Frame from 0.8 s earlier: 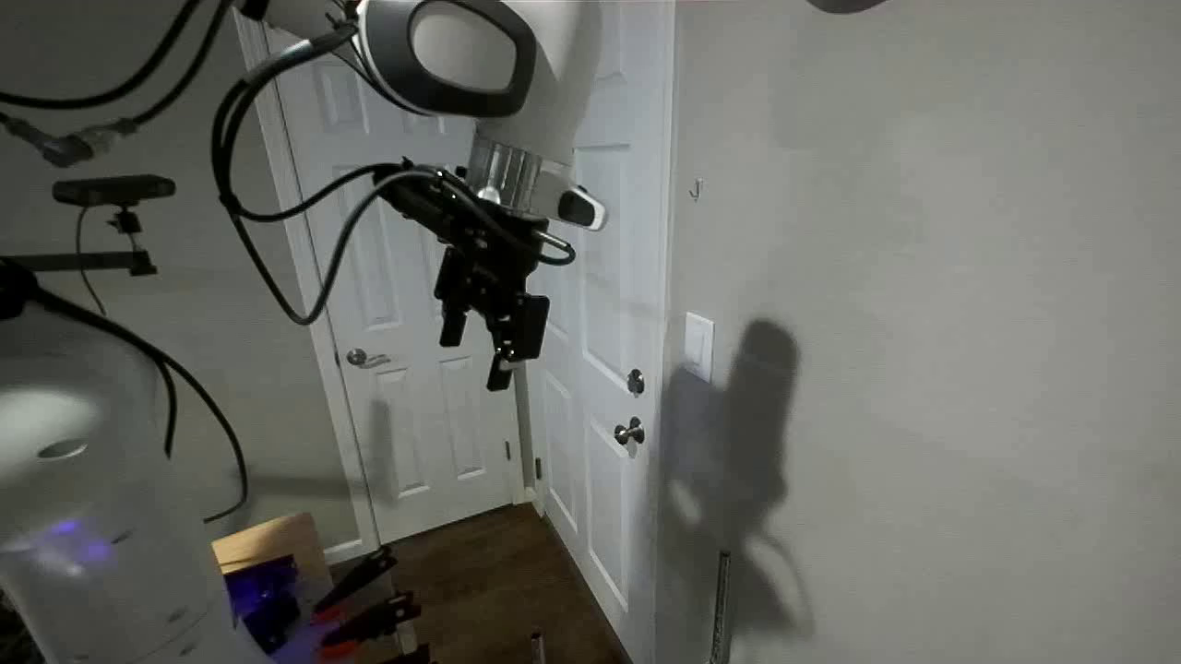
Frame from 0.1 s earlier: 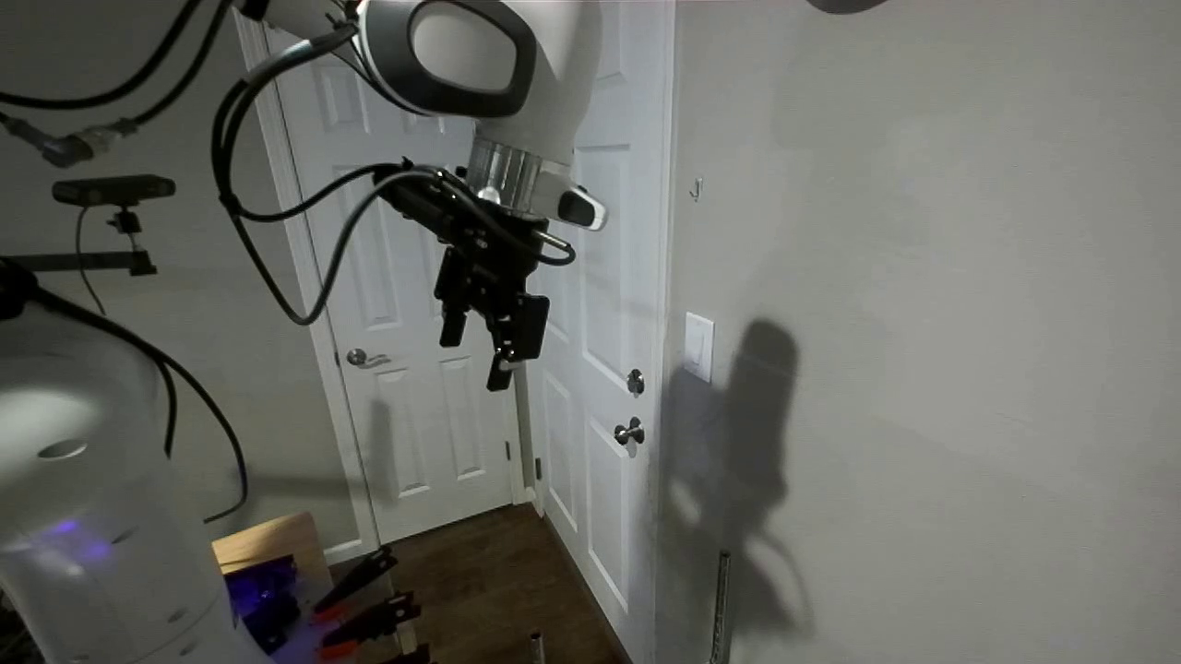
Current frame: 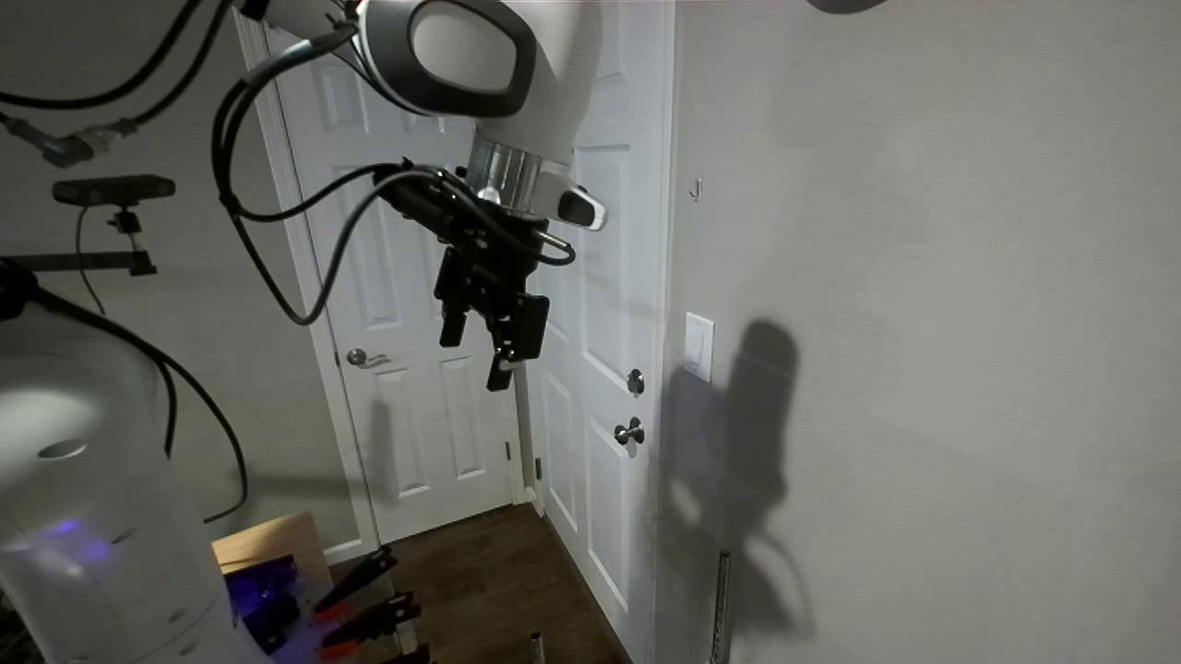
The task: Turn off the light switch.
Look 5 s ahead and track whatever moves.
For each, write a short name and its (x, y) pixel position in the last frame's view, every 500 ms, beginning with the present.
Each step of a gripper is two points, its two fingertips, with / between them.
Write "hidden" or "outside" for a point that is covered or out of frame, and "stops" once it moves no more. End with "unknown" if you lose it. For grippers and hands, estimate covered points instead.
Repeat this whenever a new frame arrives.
gripper: (495, 388)/(452, 349) (495, 387)/(452, 349) (528, 378)/(479, 350) (563, 366)/(513, 350) (603, 365)/(557, 355) (625, 366)/(589, 354) (633, 365)/(604, 350) (633, 365)/(604, 350) (633, 366)/(608, 354) (627, 369)/(616, 364) (639, 373)/(638, 373)

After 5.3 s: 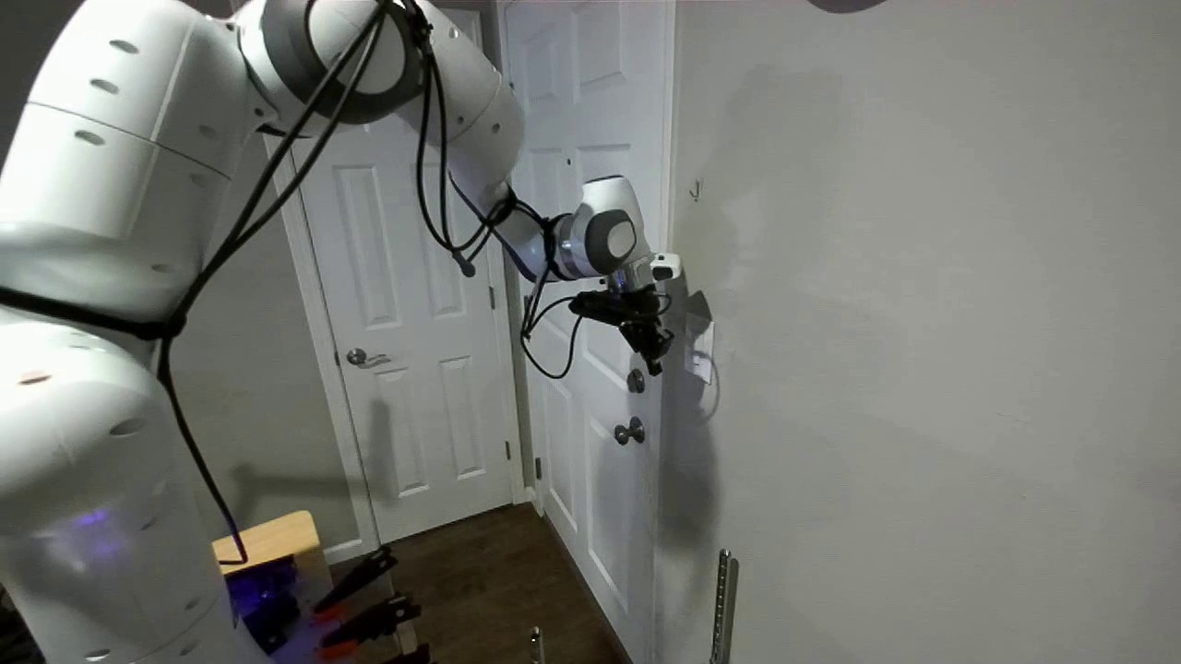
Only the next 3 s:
gripper: (656, 374)/(656, 374) (670, 367)/(670, 367) (682, 362)/(682, 362) (694, 363)/(694, 363) (694, 362)/(694, 362) (695, 362)/(695, 361) (685, 372)/(685, 372)

